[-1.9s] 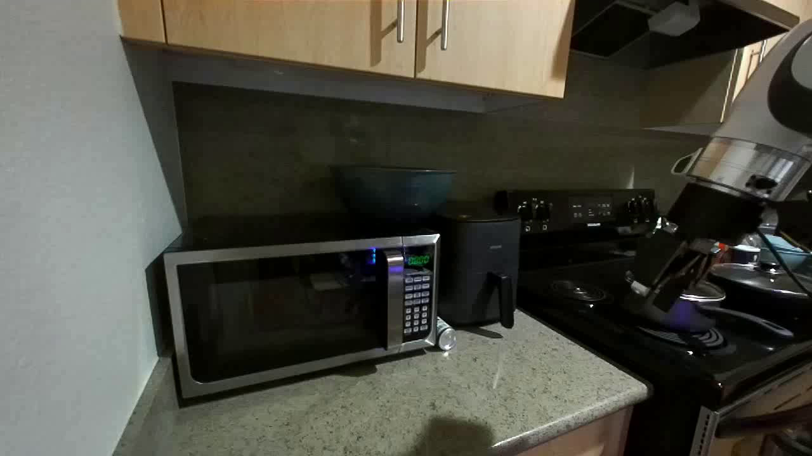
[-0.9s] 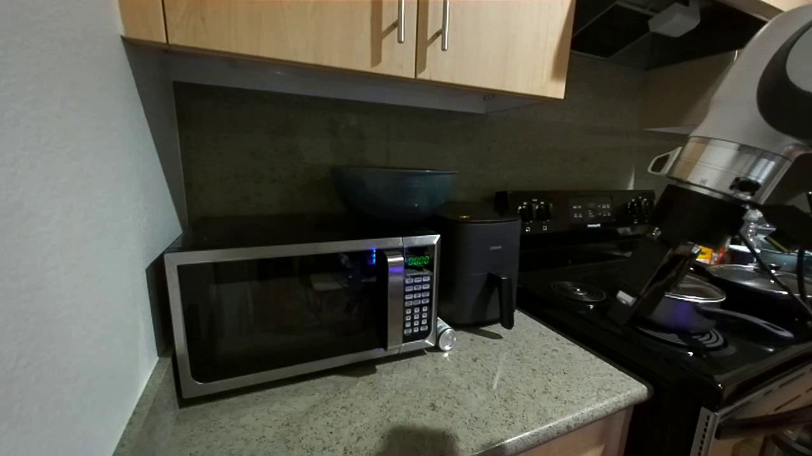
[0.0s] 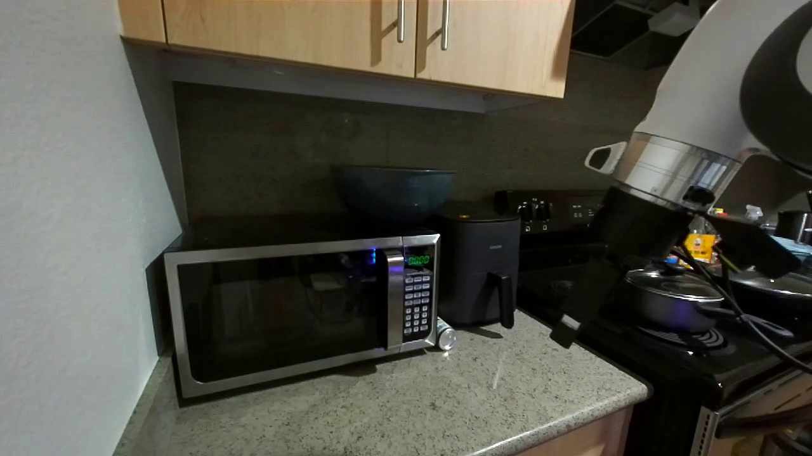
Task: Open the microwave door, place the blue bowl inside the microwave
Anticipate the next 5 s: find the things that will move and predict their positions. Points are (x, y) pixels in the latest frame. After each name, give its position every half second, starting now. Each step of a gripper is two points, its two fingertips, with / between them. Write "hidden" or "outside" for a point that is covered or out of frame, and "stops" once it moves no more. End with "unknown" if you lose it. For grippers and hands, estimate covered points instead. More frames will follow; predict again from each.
gripper: (580, 318)/(560, 342) (513, 296)/(485, 318) (497, 298)/(467, 320) (455, 308)/(419, 327) (447, 295)/(409, 310) (442, 251)/(404, 256) (431, 265)/(393, 272) (416, 284)/(379, 292) (414, 285)/(377, 293) (405, 295)/(377, 302) (397, 297)/(384, 301)

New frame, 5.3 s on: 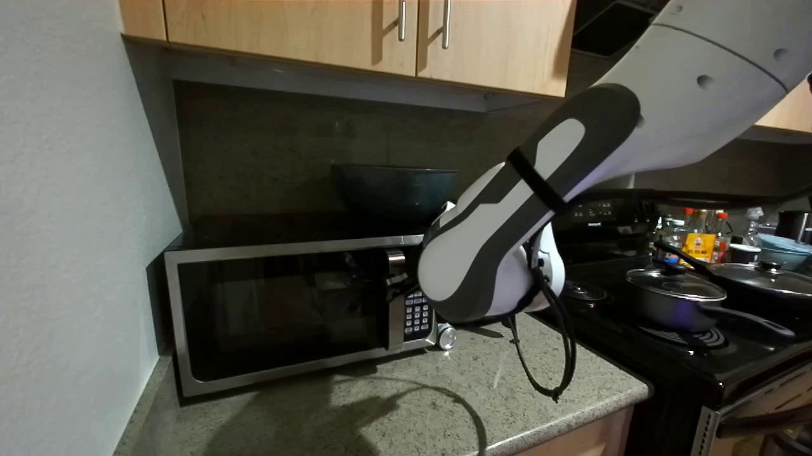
microwave door: (289, 310) (296, 323) (299, 329) (299, 325) stops
gripper: (398, 298)/(385, 301) (410, 334)/(396, 338) (415, 337)/(393, 343) (416, 314)/(375, 322) (431, 264)/(389, 261) (466, 246)/(428, 242) (425, 247)/(385, 243) (408, 252)/(370, 248) (394, 210)/(358, 199) (384, 163)/(348, 146) (390, 190)/(354, 177)

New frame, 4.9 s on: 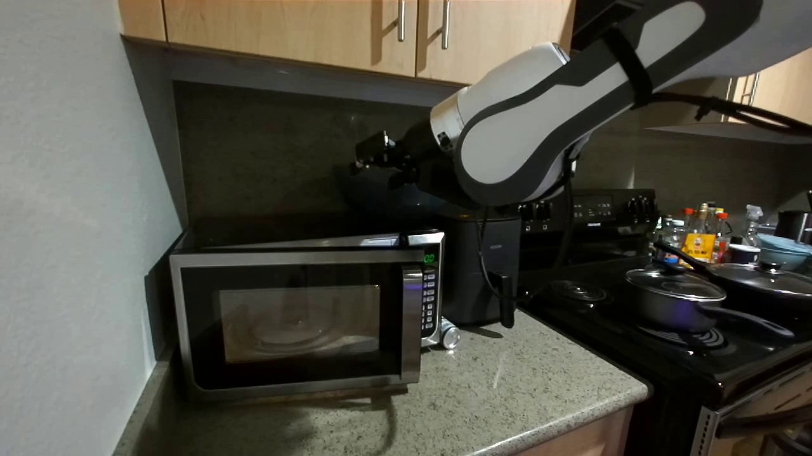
gripper: (388, 185)/(353, 171) (391, 206)/(355, 195) (406, 226)/(366, 217) (425, 238)/(382, 234) (434, 236)/(388, 235) (436, 247)/(391, 246) (432, 288)/(390, 288) (428, 281)/(387, 280) (412, 281)/(373, 276) (409, 283)/(371, 274) (403, 288)/(376, 281)

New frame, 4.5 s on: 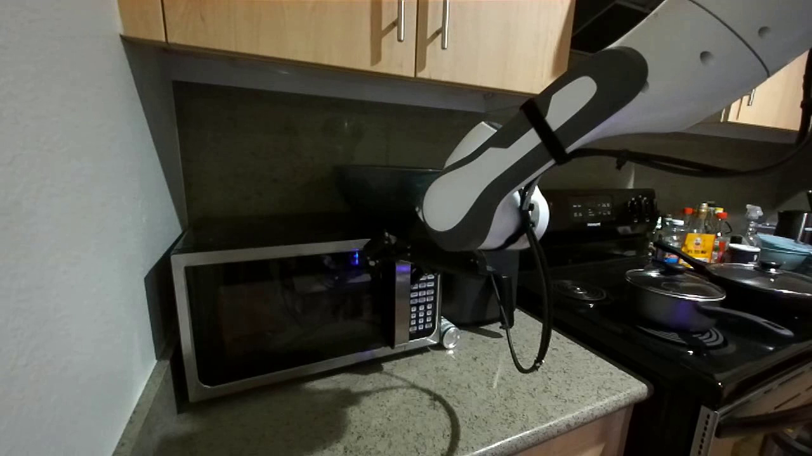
gripper: (409, 283)/(371, 274) (404, 286)/(378, 280) (424, 233)/(417, 232) (438, 217)/(423, 215) (465, 278)/(424, 277) (463, 279)/(413, 277) (446, 285)/(398, 279) (428, 276)/(384, 268) (424, 272)/(381, 264) (440, 293)/(397, 288) (451, 308)/(408, 305)

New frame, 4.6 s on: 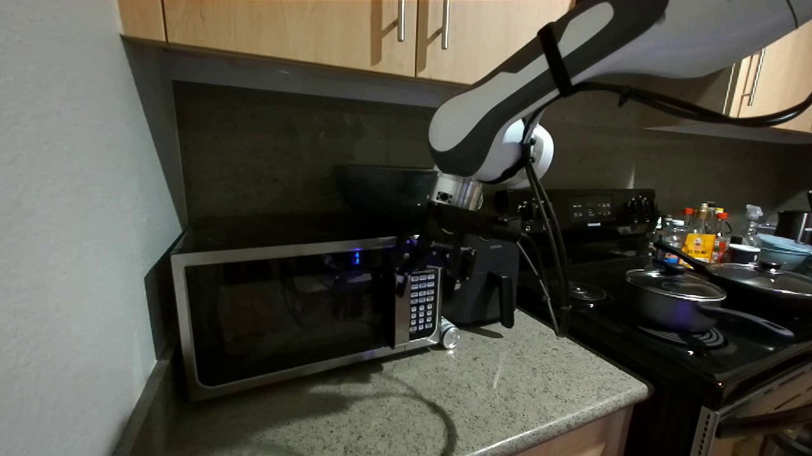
microwave door: (296, 313) (296, 313) (296, 313) (296, 313) (296, 313) (296, 313) (296, 313) (296, 313) (296, 313) (297, 321) (299, 329)
gripper: (445, 300)/(401, 295) (446, 304)/(402, 300) (420, 292)/(378, 282) (411, 294)/(383, 287) (409, 294)/(393, 291) (417, 290)/(382, 283) (417, 290)/(378, 280) (408, 292)/(383, 287) (408, 291)/(390, 288) (422, 316)/(401, 314) (427, 323)/(392, 322)

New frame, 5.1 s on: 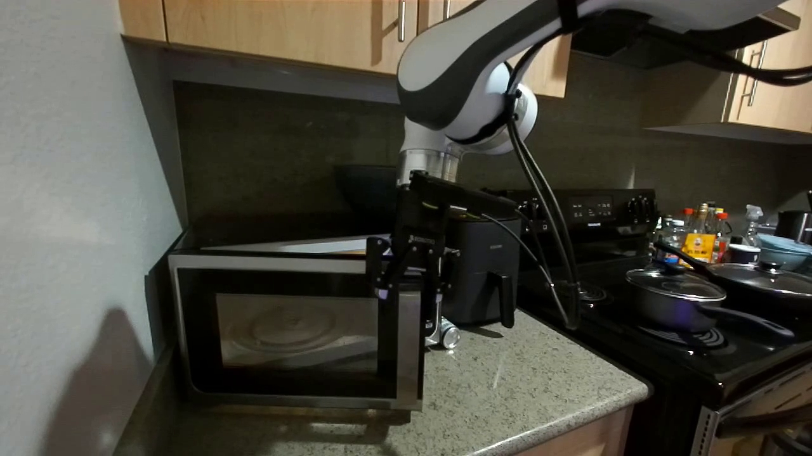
microwave door: (299, 331) (299, 331) (299, 332) (299, 333) (299, 333) (299, 333) (299, 333) (299, 333) (299, 333) (298, 340) (295, 352)
gripper: (427, 320)/(388, 318) (413, 272)/(353, 262) (387, 130)/(331, 97) (432, 135)/(391, 113) (433, 141)/(393, 120) (431, 153)/(391, 132) (411, 185)/(367, 165) (418, 246)/(370, 230) (431, 260)/(380, 246) (434, 282)/(379, 271) (427, 296)/(368, 288)

